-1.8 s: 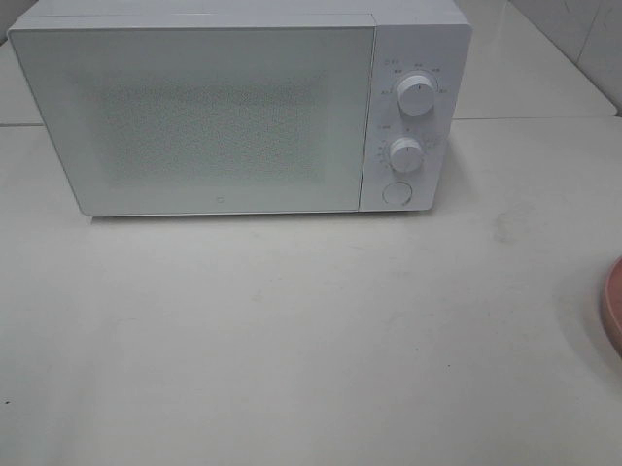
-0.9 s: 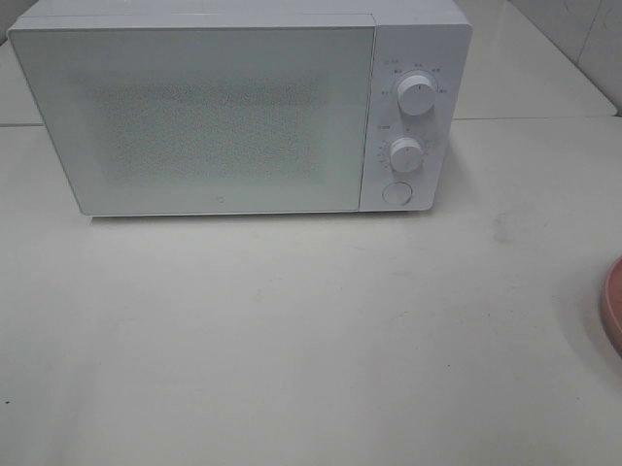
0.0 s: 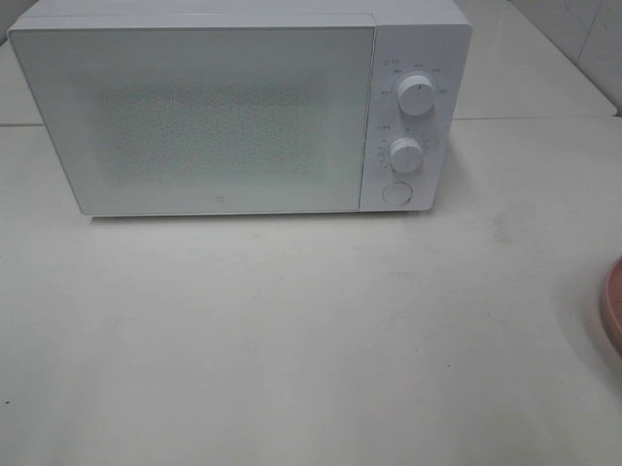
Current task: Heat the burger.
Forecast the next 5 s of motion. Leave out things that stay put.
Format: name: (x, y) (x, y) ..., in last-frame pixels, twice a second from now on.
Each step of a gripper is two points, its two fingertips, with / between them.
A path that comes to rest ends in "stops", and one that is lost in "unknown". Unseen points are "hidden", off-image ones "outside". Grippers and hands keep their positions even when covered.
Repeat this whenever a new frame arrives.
black robot gripper: outside outside outside (595, 170)/(601, 170) (560, 186)/(566, 186) (524, 203)/(530, 203) (494, 212)/(500, 212) (484, 200)/(489, 202) (473, 201)/(477, 205) (467, 207)/(468, 213) (450, 213)/(450, 219)

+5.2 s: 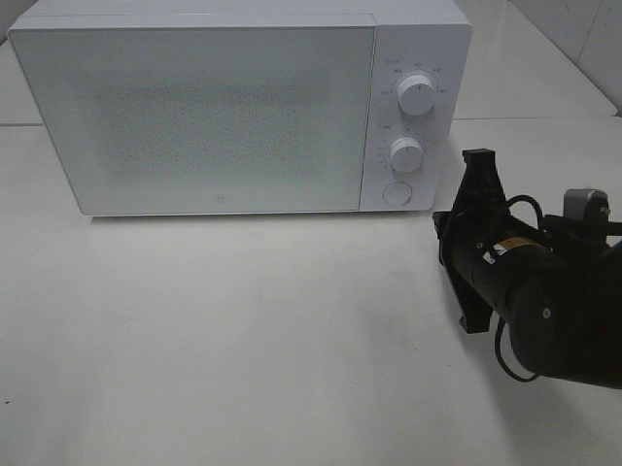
white microwave door: (206, 120) (206, 120) (206, 120) (206, 120) (205, 126) (204, 135) (149, 184) (101, 222) stops
black robot gripper: (439, 215)/(439, 220) (403, 199)/(403, 205) (398, 191)/(398, 197) (396, 190)/(396, 196) (394, 188)/(394, 194) (392, 186)/(392, 192) (391, 186)/(391, 192) (390, 185)/(390, 190) (385, 183)/(385, 189) (385, 218)/(388, 223) (405, 269)/(416, 273)

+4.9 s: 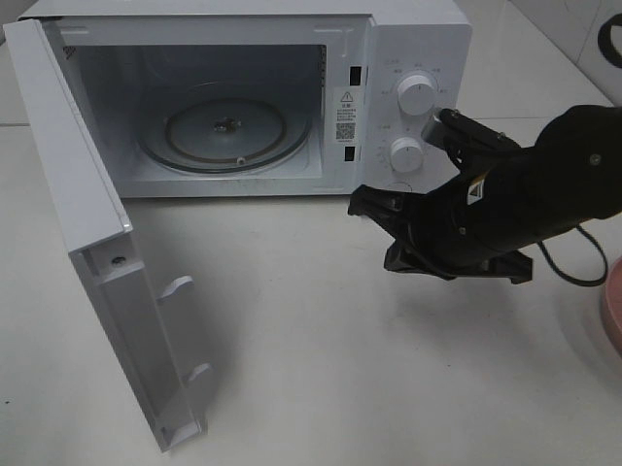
black robot gripper: (388, 261)/(395, 267) (476, 300)/(503, 298) (530, 303)/(573, 297) (605, 291)/(620, 289) (599, 310)/(620, 306) (580, 329)/(620, 323) (575, 343)/(620, 331) (589, 347)/(620, 335) (613, 347)/(620, 339) (620, 342)/(620, 335) (620, 324)/(620, 316)

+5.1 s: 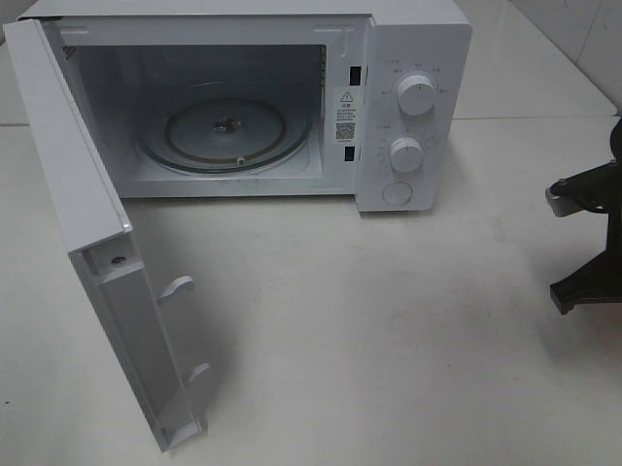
pink plate: hidden hidden hidden hidden hidden (558, 254) (500, 230) (437, 228) (387, 221) (356, 208) (339, 205)
burger: hidden hidden hidden hidden hidden (571, 208) (501, 179) (424, 180) (360, 177) (323, 170) (306, 168)
black robot gripper: (620, 320)/(620, 313) (620, 320)/(620, 313) (620, 316)/(620, 307) (605, 311)/(606, 301) (588, 306)/(590, 295) (571, 301)/(573, 289) (524, 271)/(526, 259) (467, 267)/(467, 255) (427, 255)/(426, 244) (406, 240)/(404, 229) (397, 236)/(394, 224)

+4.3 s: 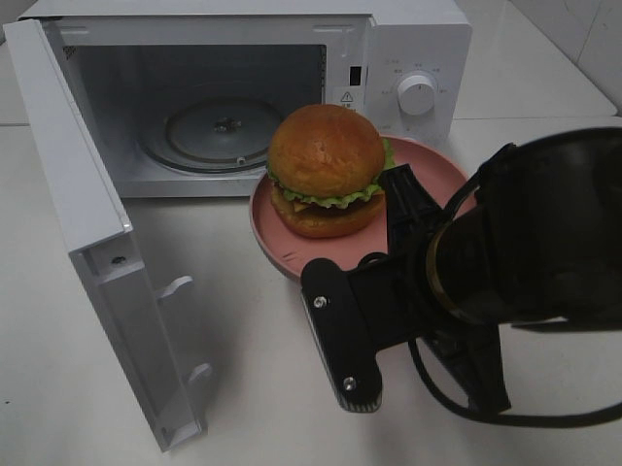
pink plate: (362, 210) (344, 206) (327, 202) (309, 198) (284, 183) (255, 170) (235, 162) (229, 150) (233, 138) stops
burger: (328, 171) (312, 169) (295, 167) (279, 164) (258, 150) (234, 136) (216, 128) (210, 115) (214, 99) (214, 98) (211, 102)
black robot gripper: (409, 242)/(407, 230) (400, 237)/(397, 226) (391, 232)/(387, 222) (380, 227)/(376, 216) (346, 209)/(342, 199) (307, 192)/(303, 182) (276, 180)/(274, 171) (258, 168)/(255, 160) (251, 158)/(248, 150) (249, 155)/(247, 147) (251, 161)/(246, 138)

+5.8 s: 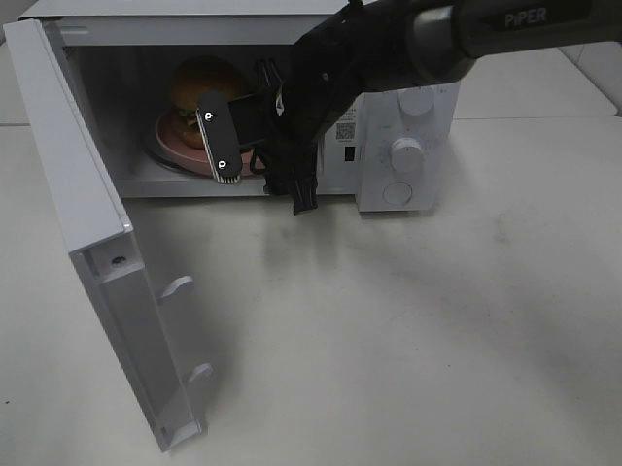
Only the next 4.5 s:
black robot gripper: (265, 175)/(256, 116) (300, 207)/(289, 131) (337, 218)/(337, 158) (373, 229)/(385, 185) (453, 254)/(470, 219) (538, 274)/(561, 240) outside outside outside outside

